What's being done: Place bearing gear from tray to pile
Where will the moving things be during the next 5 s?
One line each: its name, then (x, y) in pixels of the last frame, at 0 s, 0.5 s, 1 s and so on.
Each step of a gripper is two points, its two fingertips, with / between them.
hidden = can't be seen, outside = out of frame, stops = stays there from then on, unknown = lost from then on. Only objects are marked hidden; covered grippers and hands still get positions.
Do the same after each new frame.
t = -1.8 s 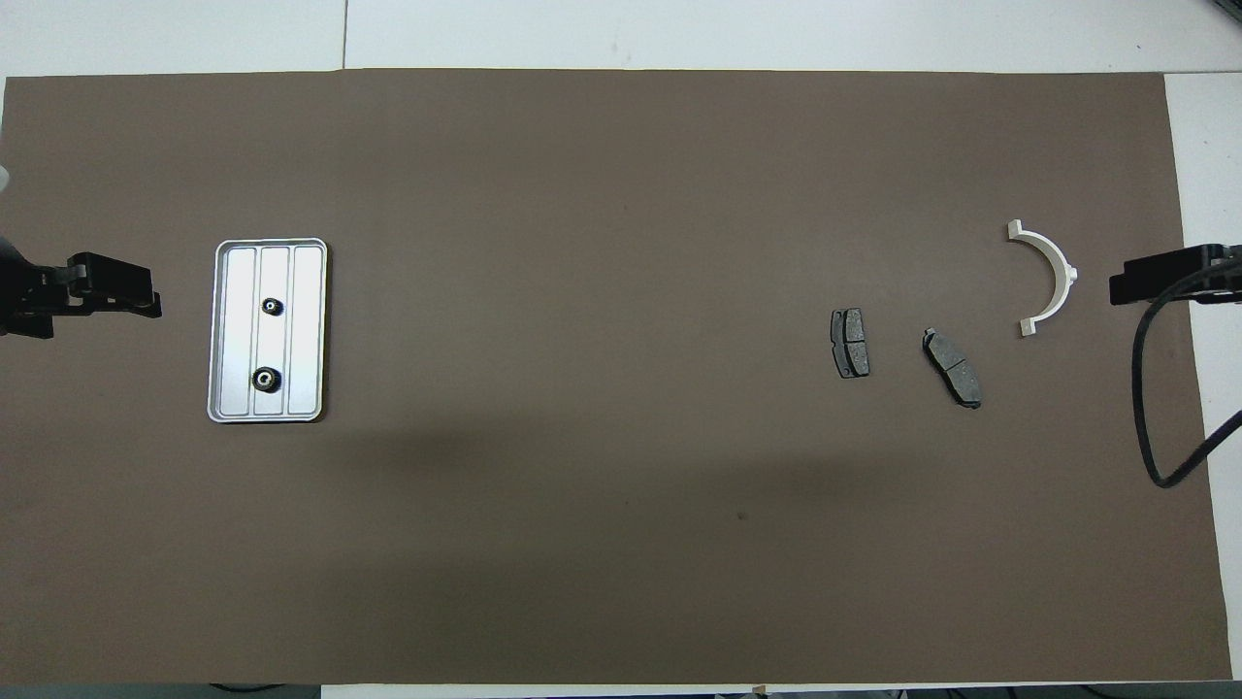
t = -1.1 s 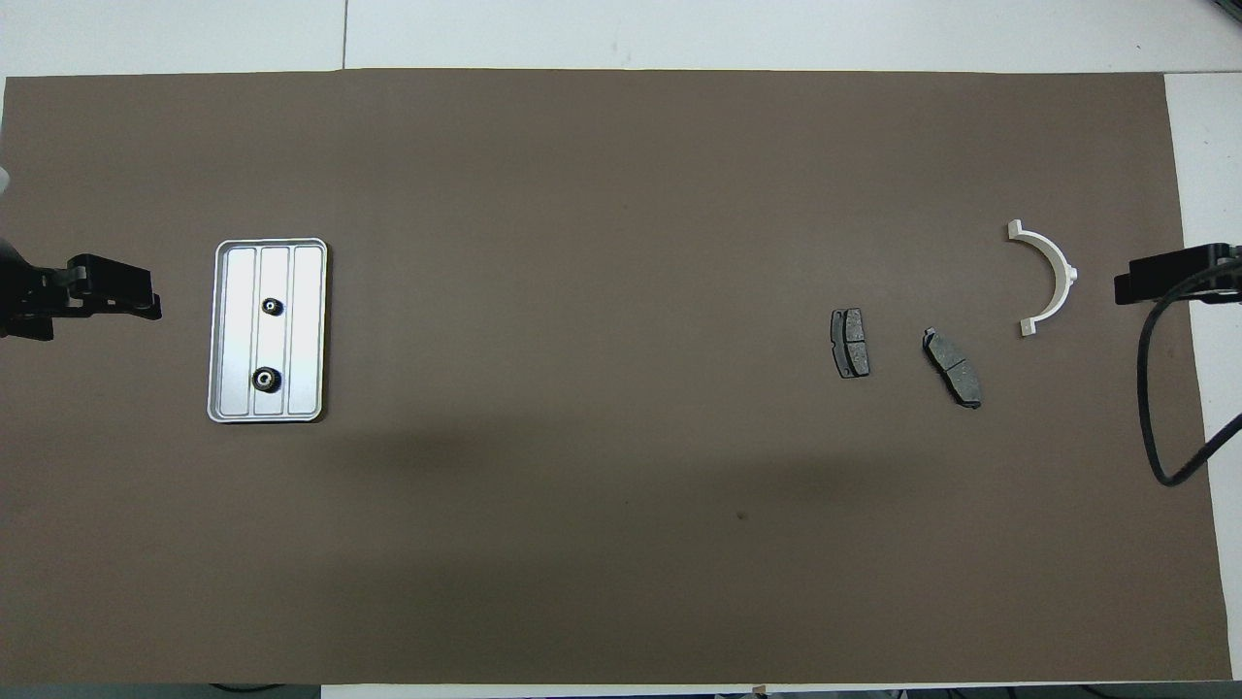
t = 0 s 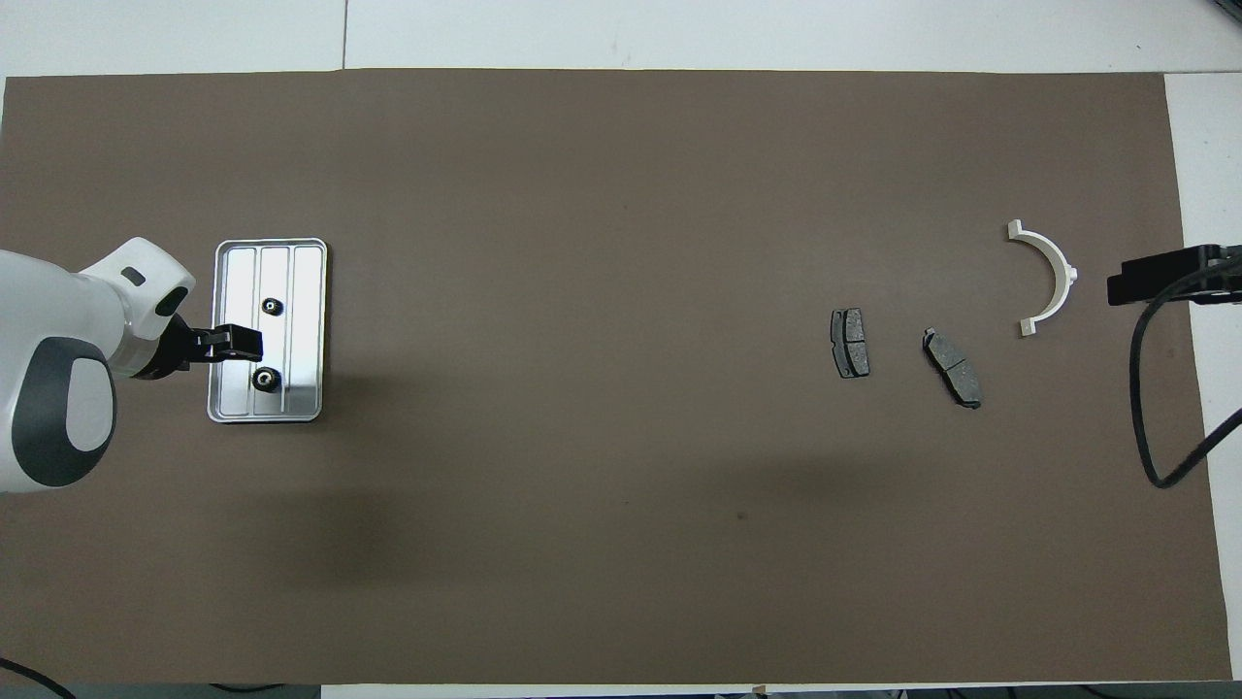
larger black bearing gear: (266, 379) (266, 379) (266, 379) (266, 379) (266, 379) (278, 360) (378, 330) (479, 320) hidden hidden hidden
robot's left gripper: (250, 349)/(182, 358) (269, 360)/(214, 366) (273, 361)/(223, 367) (274, 365)/(231, 370) (273, 368)/(237, 371) (273, 361)/(248, 365) (380, 297)/(353, 306) (561, 311)/(537, 322) (595, 323)/(573, 334) (600, 334)/(578, 345) (600, 334)/(573, 349)
robot's right gripper: (1235, 288)/(1118, 290) (1235, 288)/(1118, 290) (1235, 288)/(1118, 290) (1235, 288)/(1118, 290) (1234, 288)/(1117, 290) (1240, 288)/(1123, 291) outside/(1130, 291) outside/(1134, 291) outside/(1136, 299) outside/(1124, 308) (1181, 327)/(1068, 330)

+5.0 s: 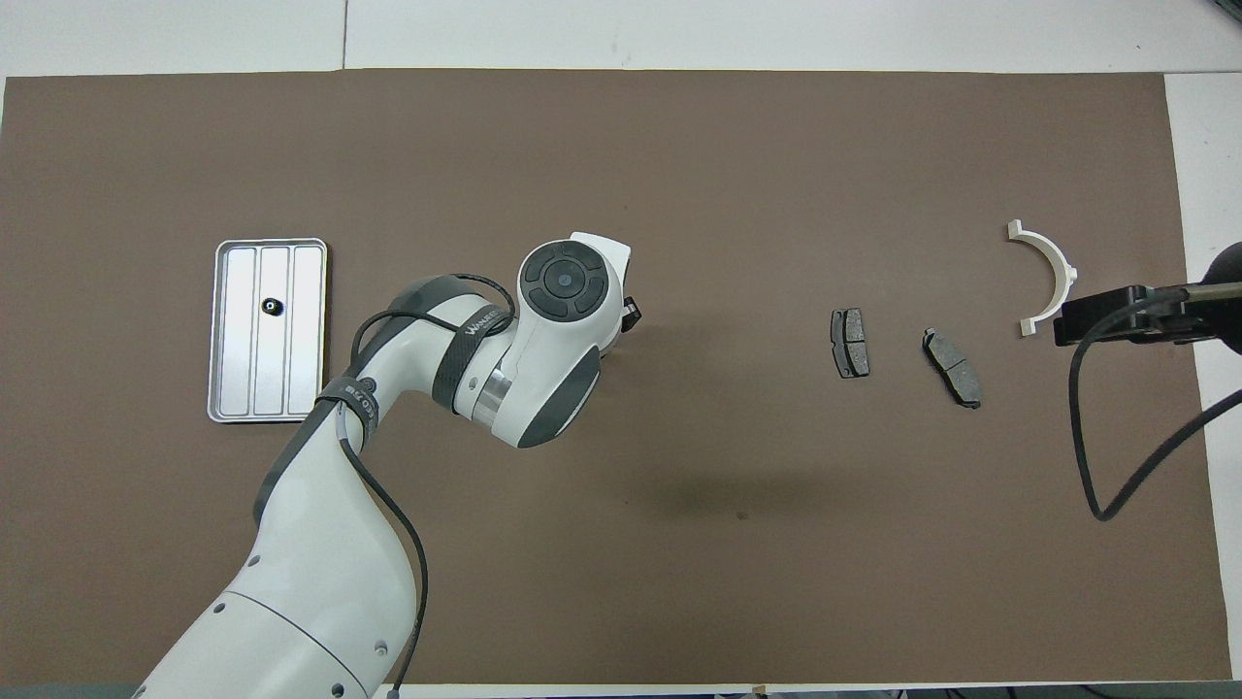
robot's left gripper: (600, 334)/(570, 351) (499, 285)/(436, 318) (305, 283)/(233, 298) (287, 292)/(229, 295) (285, 303)/(229, 306) (282, 303)/(235, 308) (286, 302)/(244, 305) (284, 300)/(249, 303) (284, 300)/(250, 303) (278, 300)/(261, 301) (261, 289)/(243, 292)
robot's right gripper: (1174, 329)/(1062, 331) (1062, 327)/(960, 320) (910, 346)/(821, 324) (746, 362)/(675, 332) (655, 357)/(593, 322) (637, 348)/(584, 317) (624, 347)/(572, 315) (615, 362)/(563, 331) (623, 371)/(572, 341) (617, 366)/(577, 343) (607, 358)/(585, 346)

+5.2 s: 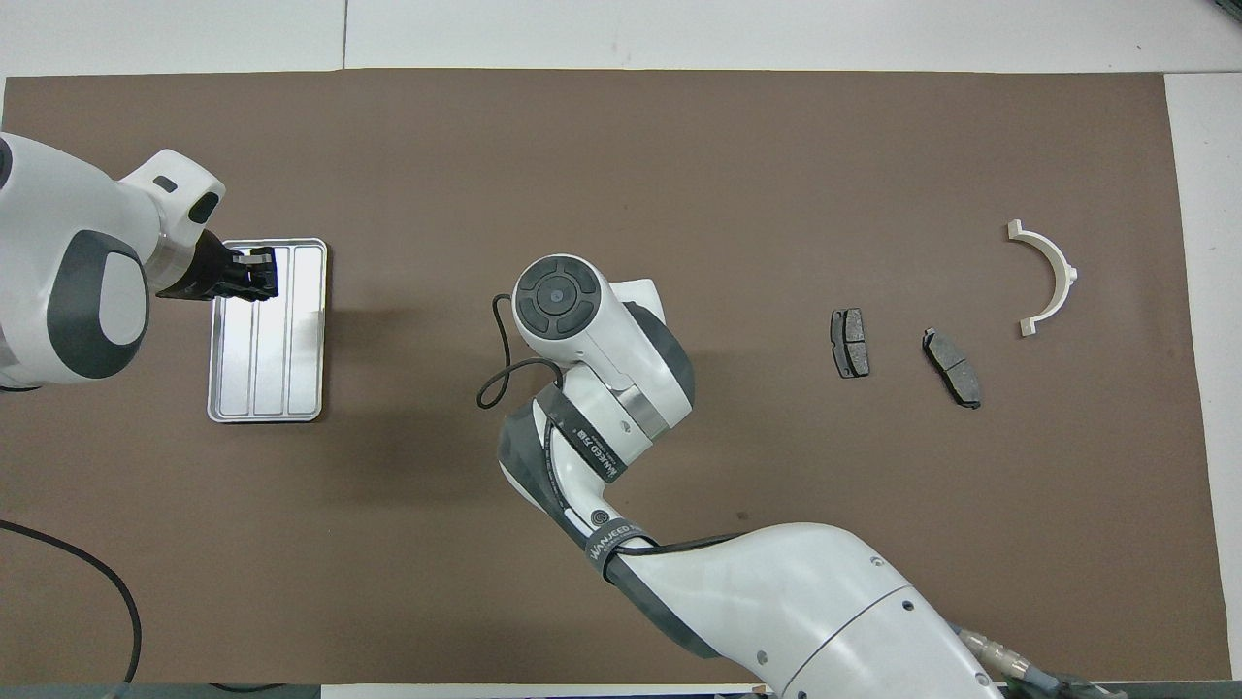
smaller black bearing gear: (252, 293) (276, 295) (355, 299) (466, 313) hidden hidden hidden (607, 338) stops
robot's left gripper: (268, 285)/(250, 289) (292, 287)/(274, 292) (347, 288)/(330, 294) (551, 324)/(536, 333) (609, 310)/(594, 319) (618, 326)/(604, 335) (613, 330)/(599, 338) (588, 291)/(545, 321) (335, 222)/(259, 271) (155, 274)/(58, 322) (155, 293)/(59, 336)
robot's right gripper: (606, 358)/(585, 346) (622, 347)/(601, 335) (688, 295)/(664, 286) (809, 243)/(782, 241) (898, 222)/(872, 225) (915, 220)/(890, 224) (915, 227)/(890, 231) (915, 226)/(890, 230) (923, 234)/(866, 242) (853, 260)/(782, 253) (742, 310)/(675, 286)

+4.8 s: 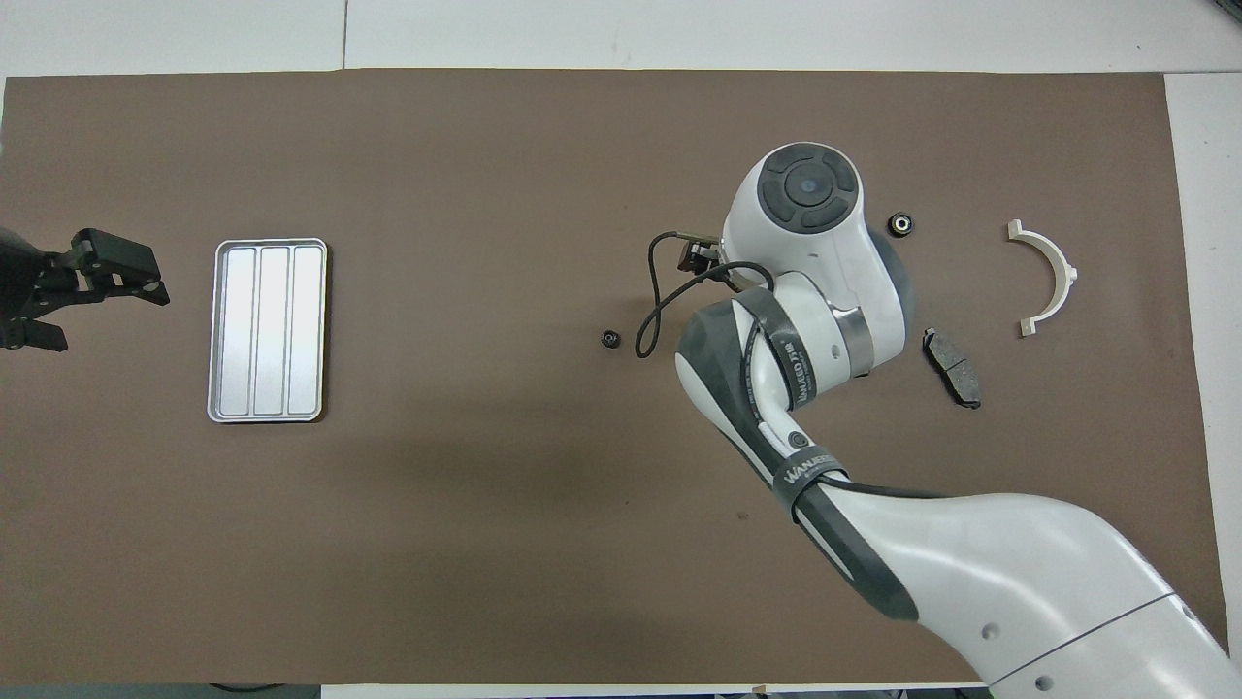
robot's right gripper: (775, 293)/(707, 274) (674, 332)/(610, 300) (645, 341)/(585, 309) (644, 344)/(587, 313) (646, 351)/(594, 323) (638, 357)/(591, 332) (631, 357)/(593, 336) (626, 352)/(596, 336) (627, 344)/(596, 327) (625, 343)/(609, 334) (626, 342)/(611, 334)

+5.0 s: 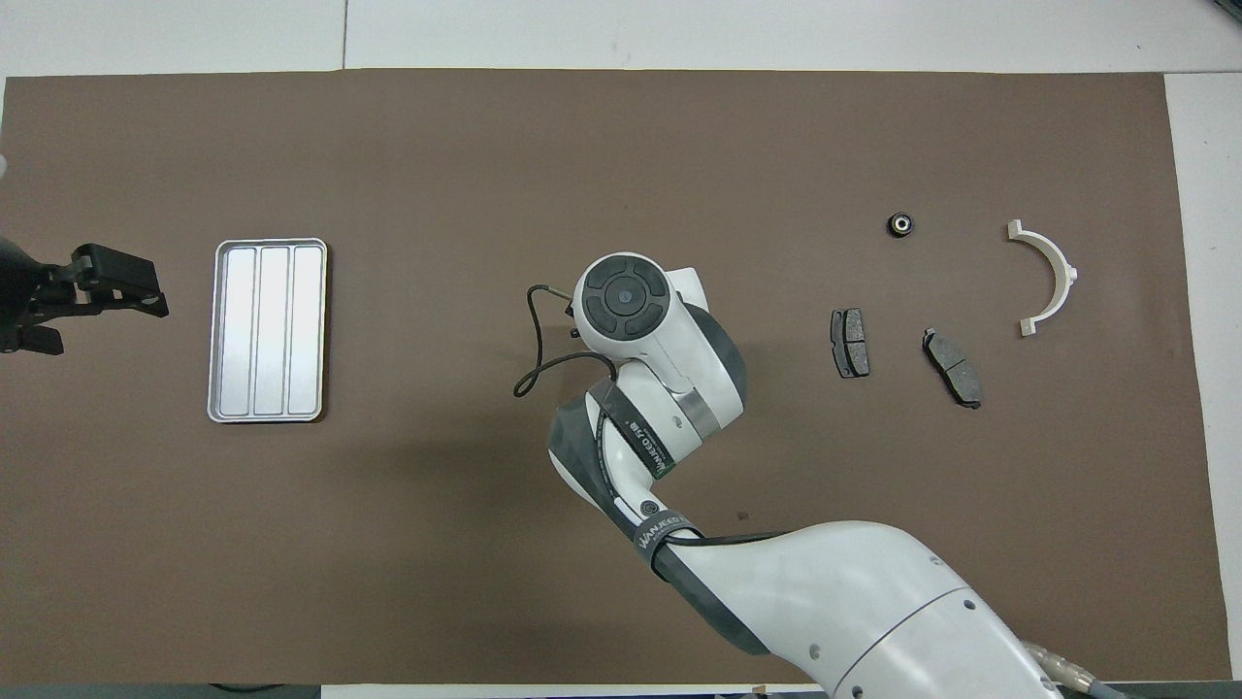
robot's right gripper: (627, 340)/(613, 333) (725, 268)/(708, 264) (860, 225)/(842, 226) (939, 214)/(922, 218) (964, 218)/(947, 222) (964, 220)/(948, 224) (984, 214)/(925, 230) (1004, 199)/(928, 213) (1080, 225)/(986, 238) (1134, 256)/(1029, 268) (1152, 255)/(1043, 268)

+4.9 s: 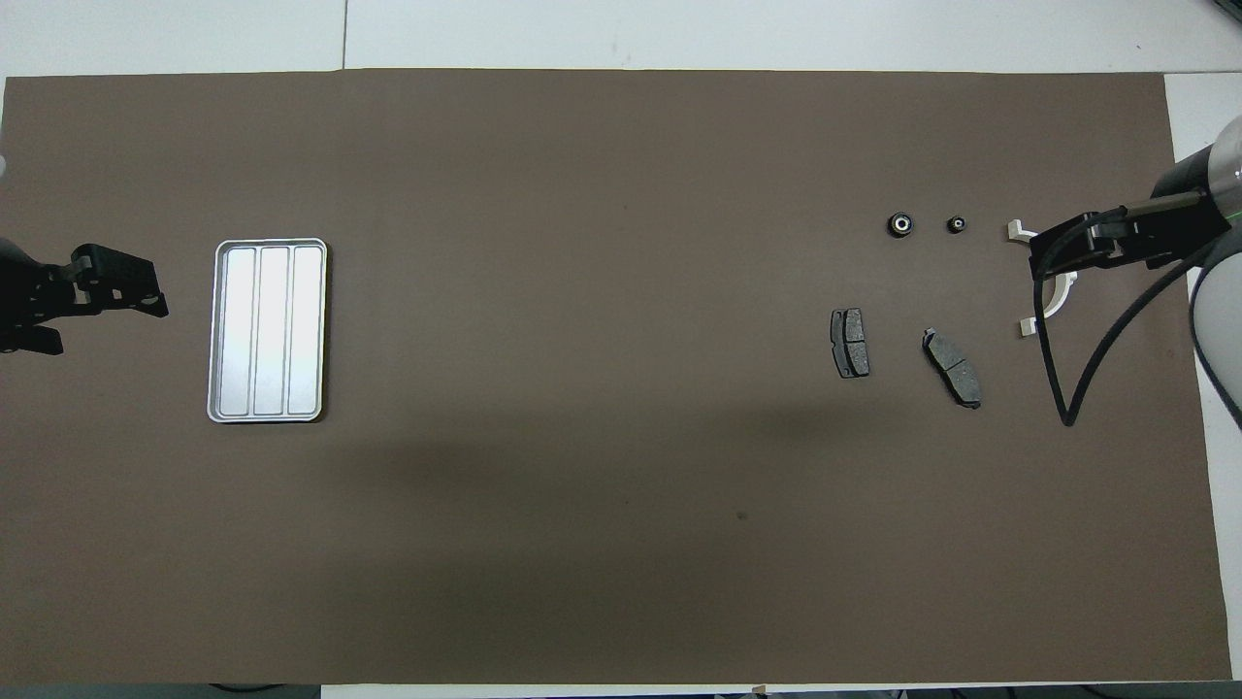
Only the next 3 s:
robot's right gripper: (1147, 255)/(1039, 268) (1173, 259)/(1063, 268) (1165, 274)/(1059, 281) (1180, 278)/(1071, 285) (1195, 289)/(1082, 297) (1186, 297)/(1076, 305) (1189, 298)/(1078, 305)

